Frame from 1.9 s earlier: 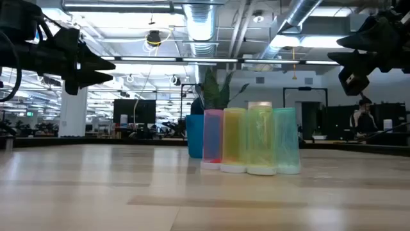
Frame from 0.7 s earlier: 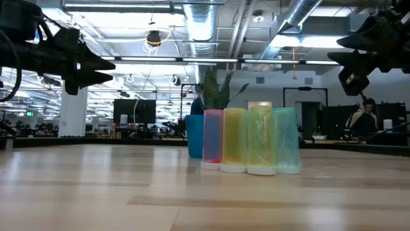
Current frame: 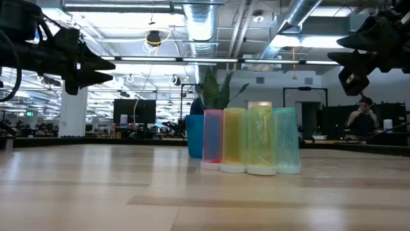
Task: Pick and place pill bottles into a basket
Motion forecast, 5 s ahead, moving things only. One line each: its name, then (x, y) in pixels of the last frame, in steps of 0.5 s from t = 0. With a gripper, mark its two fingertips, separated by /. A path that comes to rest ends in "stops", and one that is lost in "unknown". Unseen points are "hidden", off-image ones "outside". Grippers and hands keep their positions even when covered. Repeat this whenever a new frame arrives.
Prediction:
robot's right gripper: (336, 44)/(329, 56) (336, 45)/(329, 56) (336, 44)/(329, 55) (331, 41)/(324, 51) (330, 38)/(323, 48) outside (316, 48)/(312, 57) (328, 61)/(316, 76) (339, 58)/(322, 74) (312, 58)/(297, 72) (318, 89)/(302, 102)

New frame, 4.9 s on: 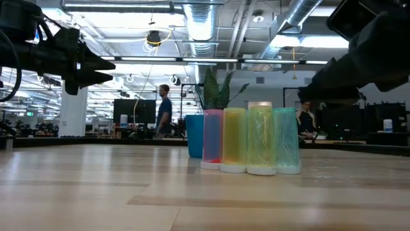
teal pill bottle: (286, 141) (286, 141) (286, 141) (286, 141) (286, 141) (286, 141) (286, 141) (283, 140) (288, 139) (299, 102) (275, 85)
robot's right gripper: (316, 84)/(300, 97) (313, 133)/(301, 140) (300, 143)/(290, 148) (294, 137)/(285, 143) (299, 149)/(289, 153) (295, 147)/(287, 151) (288, 140)/(280, 145) (281, 141)/(276, 144) (288, 142)/(283, 147) (316, 116)/(306, 125) (244, 48)/(243, 55)

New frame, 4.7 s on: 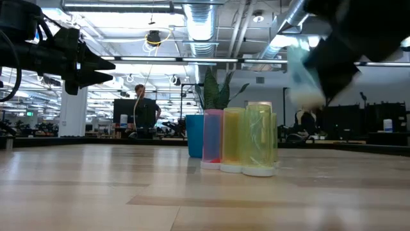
teal pill bottle: (304, 77) (256, 90) (207, 103) (205, 113) (208, 121) (209, 123) (206, 122) (204, 121) (204, 121) hidden hidden
robot's right gripper: (298, 64)/(290, 76) (225, 66)/(226, 71) (202, 100)/(205, 103) (198, 111)/(202, 114) (202, 119)/(204, 122) (203, 121)/(205, 124) (200, 118)/(202, 121) (199, 117)/(201, 120) (200, 117)/(201, 121) stops

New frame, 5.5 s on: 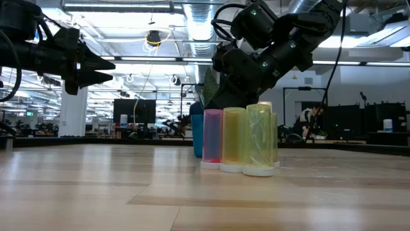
robot's right gripper: (200, 118)/(203, 123) (201, 118)/(204, 124) (200, 117)/(203, 122) (202, 109)/(205, 115) (251, 52)/(250, 64) (278, 64)/(276, 76) (298, 85)/(293, 95) (280, 48)/(283, 72) (281, 54)/(286, 77) (272, 64)/(277, 83) (277, 82)/(281, 98)

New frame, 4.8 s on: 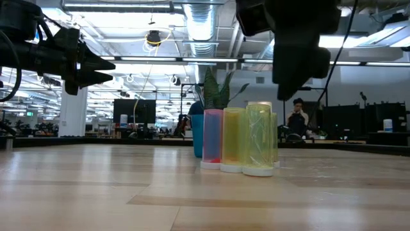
robot's left gripper: (112, 78)/(115, 69) (112, 78)/(115, 69) (113, 80)/(115, 72) (116, 74)/(111, 67) (108, 63)/(94, 55) stops
robot's right gripper: (279, 83)/(283, 98) (277, 79)/(280, 94) (277, 80)/(279, 94) (277, 80)/(278, 94) (278, 80)/(278, 94) (281, 83)/(282, 96) (279, 81)/(283, 97) (272, 83)/(280, 98) (266, 79)/(275, 96) (271, 85)/(279, 101) (256, 76)/(263, 90)

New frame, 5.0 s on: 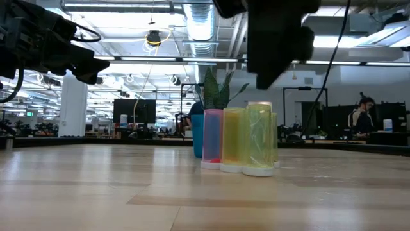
yellow pill bottle: (258, 141) (258, 141) (258, 140) (257, 140) (255, 141) (255, 141) (255, 141) (256, 141) (256, 141) (273, 133) (264, 67)
robot's right gripper: (256, 76)/(263, 90) (259, 84)/(267, 98) (258, 86)/(266, 99) (257, 106)/(266, 115) (253, 107)/(262, 116) (255, 118)/(264, 125) (250, 115)/(259, 122) (251, 116)/(258, 121) (251, 116)/(257, 121) (268, 110)/(274, 117) (264, 37)/(268, 49)

